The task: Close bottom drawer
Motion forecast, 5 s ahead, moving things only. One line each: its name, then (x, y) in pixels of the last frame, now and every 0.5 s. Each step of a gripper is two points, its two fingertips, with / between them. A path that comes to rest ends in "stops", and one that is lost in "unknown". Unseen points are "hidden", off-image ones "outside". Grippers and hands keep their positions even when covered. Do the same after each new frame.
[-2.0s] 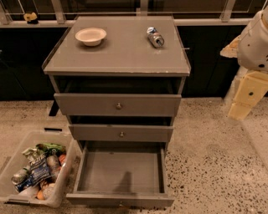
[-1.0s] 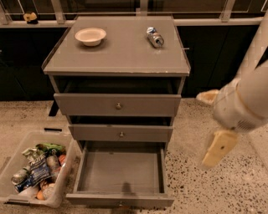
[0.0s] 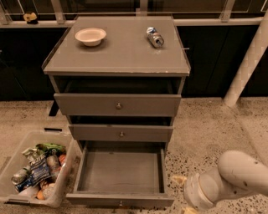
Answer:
robot gripper with yellow fingers: (172, 178)/(178, 212) (172, 203)/(178, 212) (171, 209)/(177, 212) (170, 206)/(175, 212) (169, 203)/(173, 212) outside outside outside outside outside outside

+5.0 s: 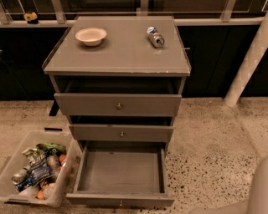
grey drawer with metal knob: (121, 174) (121, 174) (121, 174) (121, 174) (121, 174) (121, 174) (121, 172) (121, 169) (122, 167) (122, 165) (122, 164)
robot gripper with yellow fingers: outside outside outside (166, 212)/(168, 212) (165, 209)/(167, 212) (164, 202)/(166, 212) (163, 199)/(165, 212) (162, 194)/(163, 212) (160, 190)/(162, 212) (158, 185)/(160, 212) (163, 198)/(163, 212)

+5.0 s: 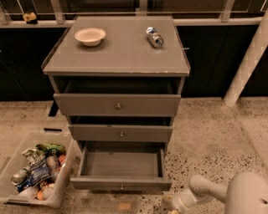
grey drawer with metal knob: (122, 164) (122, 164) (122, 164) (122, 164) (122, 164) (122, 164) (122, 161) (123, 158) (123, 156) (123, 153) (124, 150)
robot gripper with yellow fingers: (163, 198)/(163, 212) (167, 202)/(166, 212) (168, 200)/(167, 212) (167, 194)/(165, 212) (166, 192)/(165, 212) (163, 187)/(164, 212) (160, 180)/(163, 210) (158, 176)/(159, 204) (155, 172)/(157, 198) (153, 167)/(154, 192) (153, 160)/(152, 183)

